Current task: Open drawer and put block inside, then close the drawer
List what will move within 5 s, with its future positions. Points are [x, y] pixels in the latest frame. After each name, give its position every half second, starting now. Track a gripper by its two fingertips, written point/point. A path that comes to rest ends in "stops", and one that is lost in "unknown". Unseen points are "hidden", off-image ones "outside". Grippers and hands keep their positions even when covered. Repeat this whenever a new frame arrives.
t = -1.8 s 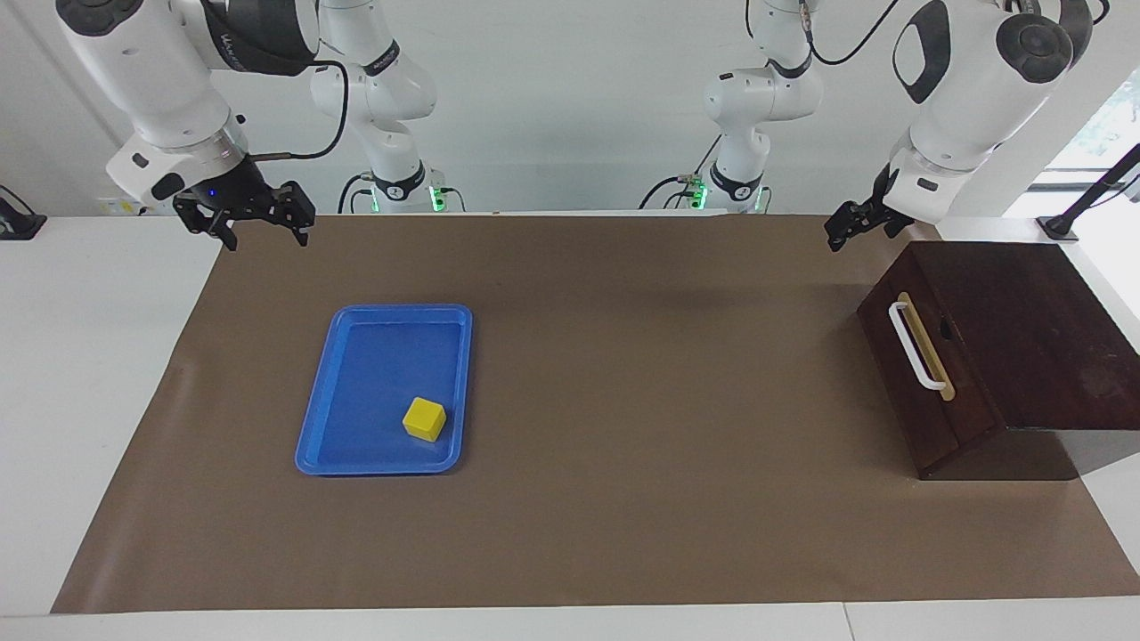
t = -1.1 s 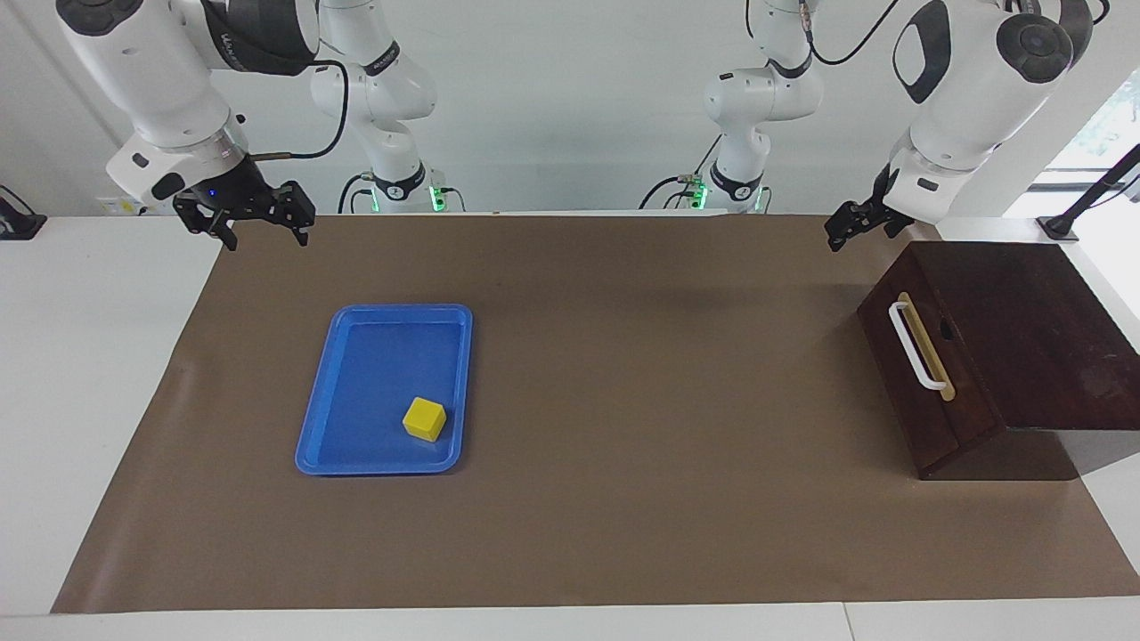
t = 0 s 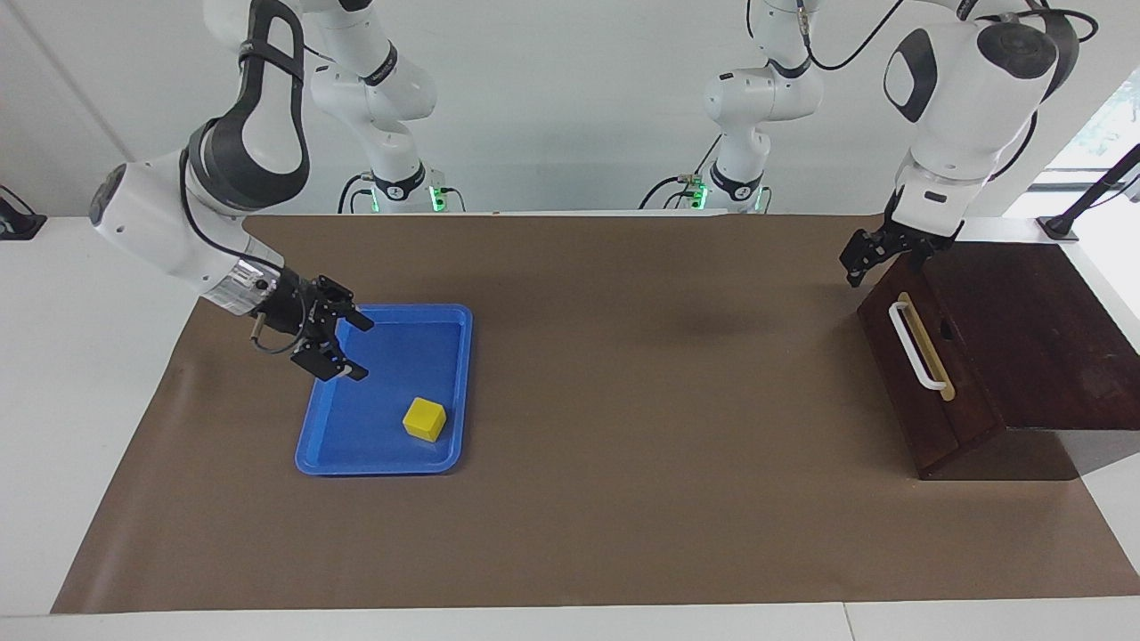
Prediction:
yellow block: [424, 418] [424, 418] [424, 418] [424, 418] [424, 418] [424, 418] [424, 418] [424, 418] [424, 420] [443, 415] [520, 387]
wooden drawer with white handle: [997, 353] [997, 353] [997, 353] [997, 353] [932, 353] [903, 353] stops
robot's left gripper: [856, 283]/[910, 269] [852, 360]/[908, 349] [859, 365]/[917, 356] [861, 373]/[917, 364] [773, 378]/[826, 369] [773, 370]/[826, 358] [744, 335]/[795, 316] [695, 325]/[727, 290] [649, 312]/[662, 269] [644, 331]/[651, 289] [635, 367]/[628, 322]
robot's right gripper: [370, 331]/[365, 376] [405, 357]/[387, 406] [418, 375]/[399, 423] [428, 377]/[410, 420] [422, 382]/[401, 424] [426, 387]/[405, 429] [433, 391]/[413, 432] [435, 395]/[416, 435] [433, 408]/[421, 432] [443, 406]/[432, 432] [535, 373]/[530, 401]

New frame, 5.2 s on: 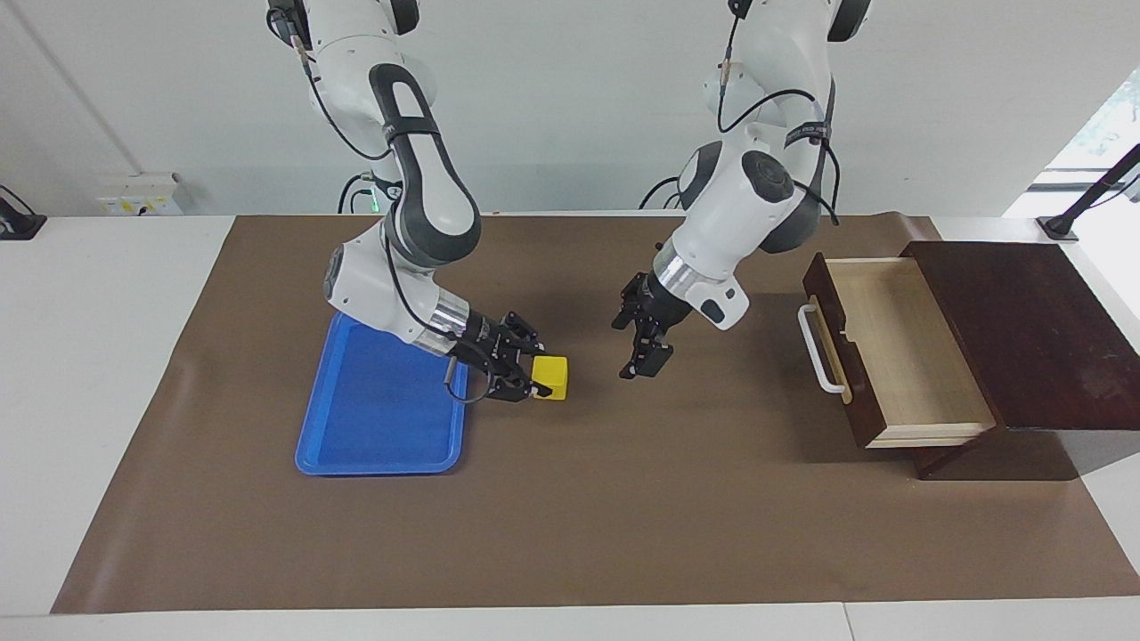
yellow block: [549, 376] [566, 361] [575, 353] [575, 353] [575, 353] [626, 347] [758, 330] [861, 320] [890, 323] [874, 326] [867, 326]
robot's left gripper: [628, 376]/[619, 330] [593, 395]/[587, 348] [583, 387]/[579, 349] [581, 383]/[578, 356] [580, 383]/[578, 356] [617, 383]/[613, 354] [764, 349]/[757, 318] [863, 353]/[856, 324] [896, 353]/[887, 326] [882, 349]/[875, 324] [892, 348]/[883, 304]
robot's right gripper: [552, 364]/[548, 393] [580, 343]/[579, 370] [579, 340]/[578, 367] [578, 340]/[578, 367] [576, 332]/[576, 370] [566, 328]/[564, 375] [454, 323]/[457, 370] [326, 296]/[361, 322] [256, 253]/[316, 256] [243, 240]/[308, 232] [244, 242]/[308, 236]

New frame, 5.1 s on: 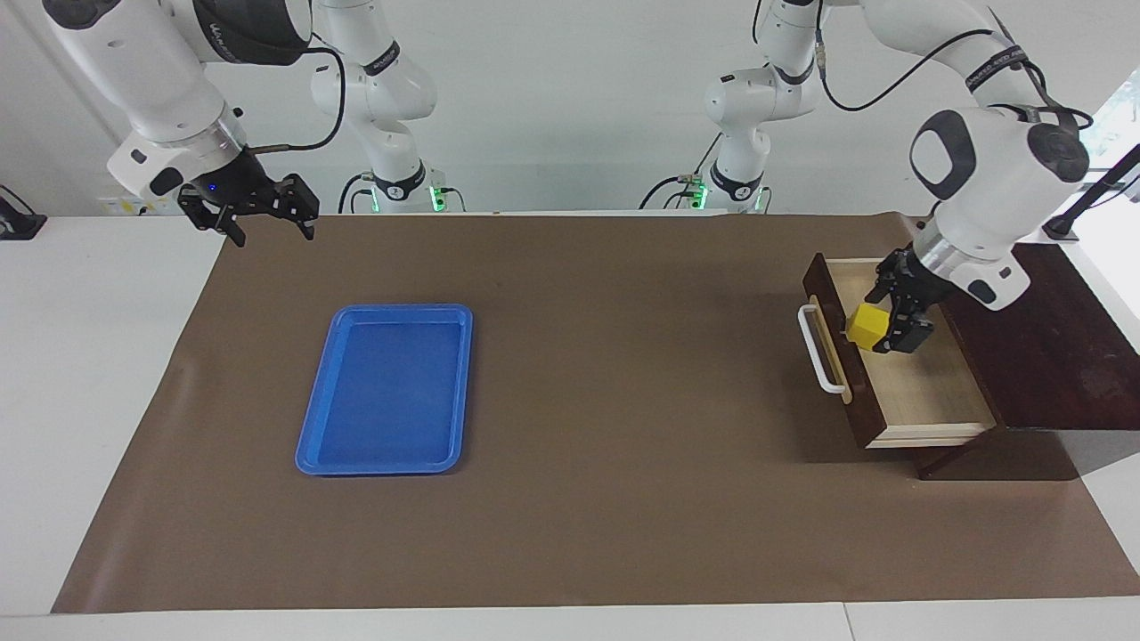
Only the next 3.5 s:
yellow block: [867, 326] [874, 328] [923, 329] hidden hidden hidden hidden hidden
wooden drawer with white handle: [903, 353] [908, 353] [960, 353] [997, 353] stops
robot's left gripper: [880, 349]/[871, 303] [828, 364]/[817, 317] [903, 370]/[885, 324] [942, 368]/[925, 323] [862, 332]/[879, 291] [842, 269]/[889, 251] [834, 261]/[885, 249] [833, 259]/[885, 248]

